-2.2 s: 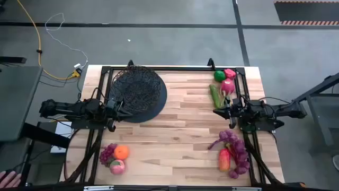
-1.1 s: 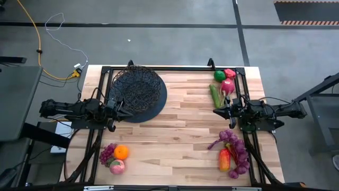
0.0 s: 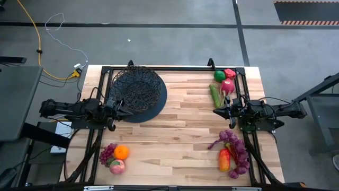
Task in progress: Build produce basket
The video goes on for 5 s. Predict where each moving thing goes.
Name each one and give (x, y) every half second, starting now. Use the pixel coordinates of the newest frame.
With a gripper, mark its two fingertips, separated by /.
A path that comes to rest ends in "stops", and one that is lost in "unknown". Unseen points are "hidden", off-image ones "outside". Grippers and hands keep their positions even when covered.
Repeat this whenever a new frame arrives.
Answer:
string of purple onions: (237, 152) (237, 152) (237, 152) (237, 152) (237, 152) (237, 152) (237, 152) (237, 152) (237, 151) (238, 150) (236, 141)
robot's left gripper: (133, 115)/(133, 115) (121, 93)/(121, 93) (130, 81)/(131, 86) (127, 74)/(130, 81) stops
robot's right gripper: (213, 111)/(213, 111) (213, 111)/(213, 111) (213, 111)/(213, 111) (229, 88)/(229, 88) (218, 117)/(219, 115) (216, 139)/(214, 132) (213, 146)/(211, 139) (213, 150)/(211, 144) (211, 146)/(211, 145) (215, 139)/(215, 139) (222, 121)/(222, 121)

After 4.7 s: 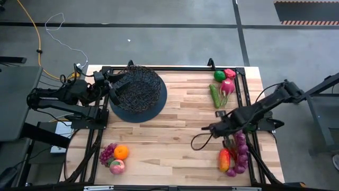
string of purple onions: (238, 150) (235, 135) (188, 97) (182, 93) (176, 88) (172, 88) (168, 88) (165, 89) (167, 89) (161, 84) (148, 71)
robot's left gripper: (127, 75)/(131, 82) (127, 75)/(131, 82) (127, 72)/(131, 80) (118, 61)/(123, 70) (124, 63)/(129, 71) (146, 77)/(151, 85) (160, 74)/(167, 81) (165, 73)/(173, 80) (167, 74)/(173, 79) (168, 75)/(169, 76) (149, 58)/(150, 59)
robot's right gripper: (219, 132)/(219, 131) (221, 116)/(221, 116) (198, 78)/(198, 78) (171, 63)/(171, 63) (164, 62)/(164, 62) (165, 66)/(165, 66) (165, 66)/(165, 66) (164, 64)/(164, 64) (163, 64)/(163, 64) (165, 62)/(166, 59) (188, 50)/(195, 39)

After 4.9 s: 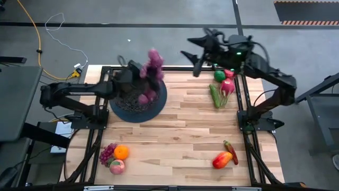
string of purple onions: (151, 75) (133, 55) (136, 74) (135, 81) (135, 84) stops
robot's left gripper: (156, 65)/(158, 66) (138, 46)/(140, 48) (141, 67)/(141, 69) (139, 77)/(140, 78) (140, 77)/(140, 80) (139, 74)/(139, 81) (138, 70)/(139, 79) (144, 68)/(148, 77) (130, 63)/(131, 73) stops
robot's right gripper: (182, 51)/(188, 40) (203, 49)/(210, 39) (201, 54)/(208, 43) (201, 55)/(208, 44) (201, 54)/(208, 44) (201, 54)/(208, 44) (201, 54)/(208, 44) (201, 55)/(208, 45) (205, 68)/(211, 59) (211, 77)/(218, 71) (212, 106)/(220, 102)

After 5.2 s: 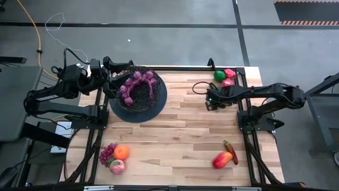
green cucumber: (215, 96) (215, 96) (215, 96) (215, 93) (197, 75) (189, 74) (188, 72) (177, 79) (170, 88) (169, 91) (169, 92)
robot's left gripper: (130, 65)/(131, 75) (130, 65)/(131, 75) (129, 65)/(131, 74) (129, 65)/(131, 74) (130, 65)/(131, 75) (132, 67)/(133, 77) (138, 71)/(138, 82) (152, 78)/(150, 92) (167, 81)/(167, 94) (172, 84)/(172, 97) (172, 87)/(172, 94)
robot's right gripper: (214, 106)/(222, 104) (213, 99)/(221, 98) (211, 102)/(219, 101) (213, 102)/(217, 101) (196, 84)/(198, 82) (188, 83)/(190, 80) (185, 81)/(186, 78) (176, 86)/(177, 83) (168, 97)/(168, 93) (168, 100)/(168, 96) (168, 101)/(169, 97)

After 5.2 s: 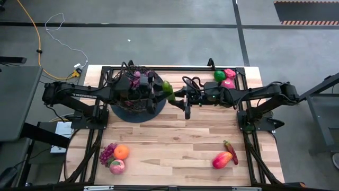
green cucumber: (169, 92) (147, 86) (126, 82) (138, 85) (138, 98) (140, 102) (141, 104) stops
robot's left gripper: (172, 88)/(172, 93) (149, 81)/(150, 86) (129, 76)/(130, 81) (142, 80)/(144, 84) (142, 95)/(144, 99) (142, 100)/(144, 104) (141, 98)/(145, 105) (147, 86)/(151, 93) (137, 75)/(139, 85) (131, 73)/(132, 82) (131, 72)/(132, 81)
robot's right gripper: (168, 102)/(169, 96) (187, 88)/(190, 80) (198, 79)/(201, 71) stops

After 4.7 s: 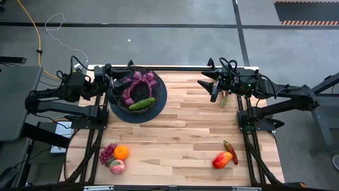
red chili pepper: (231, 152) (231, 152) (231, 152) (231, 152) (231, 152) (231, 152) (232, 152) (233, 152) (234, 150) hidden (193, 107)
robot's left gripper: (131, 72)/(132, 82) (131, 72)/(133, 81) (131, 74)/(133, 83) (131, 74)/(133, 83) (131, 73)/(133, 83) (131, 73)/(133, 84) (131, 73)/(133, 83) (130, 71)/(133, 81) (130, 71)/(133, 81) (131, 72)/(133, 82) (141, 81)/(142, 90)
robot's right gripper: (198, 81)/(201, 73) (197, 83)/(200, 75) (197, 84)/(200, 76) (197, 87)/(199, 80) (212, 131)/(218, 126) (225, 144)/(231, 138) (225, 146)/(231, 142) (227, 146)/(233, 142) (229, 144)/(232, 142) (218, 117)/(221, 114) (192, 102)/(193, 99)

